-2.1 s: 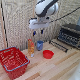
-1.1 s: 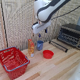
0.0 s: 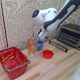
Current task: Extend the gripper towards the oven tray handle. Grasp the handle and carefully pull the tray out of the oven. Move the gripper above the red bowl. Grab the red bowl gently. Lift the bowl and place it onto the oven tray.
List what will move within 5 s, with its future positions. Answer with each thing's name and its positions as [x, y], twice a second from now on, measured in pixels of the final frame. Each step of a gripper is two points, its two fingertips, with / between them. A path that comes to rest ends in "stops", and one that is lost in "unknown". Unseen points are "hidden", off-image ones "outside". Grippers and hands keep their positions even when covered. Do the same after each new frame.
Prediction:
dark oven tray: [73, 35] [73, 35] [73, 35] [73, 35] [73, 35] [73, 35] [73, 35] [73, 35] [73, 35] [71, 37] [69, 37]
gripper: [52, 32]/[48, 37] [57, 32]/[53, 38] [62, 35]/[58, 41] [68, 35]/[64, 40] [72, 36]/[67, 40] [73, 36]/[69, 41] [74, 37]/[69, 42] [73, 39]/[71, 41] [73, 38]/[72, 39] [68, 40]/[68, 41] [66, 41]/[66, 41]

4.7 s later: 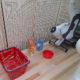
gripper: [67, 41]/[67, 41] [66, 41]/[66, 41] [65, 40]/[63, 43] [64, 37]/[60, 42] [63, 36]/[59, 40] [63, 36]/[58, 40] [64, 38]/[58, 41] [65, 41]/[58, 42] [62, 43]/[54, 43] [60, 46]/[53, 46] [60, 50]/[53, 49]

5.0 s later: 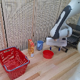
red bowl: [48, 54] [48, 54] [49, 54] [50, 53] [49, 50] [49, 43] [50, 36] [54, 29] [59, 28] [63, 30] [66, 31]
gripper: [60, 50]/[53, 49] [60, 55]/[53, 55] [59, 56]/[54, 55] [57, 55]/[56, 55] [57, 52]/[56, 52] [55, 44]/[55, 44] [55, 38]/[54, 38] [60, 30]/[59, 30] [65, 29]/[64, 29] [68, 31]/[68, 31] [73, 33]/[73, 33]

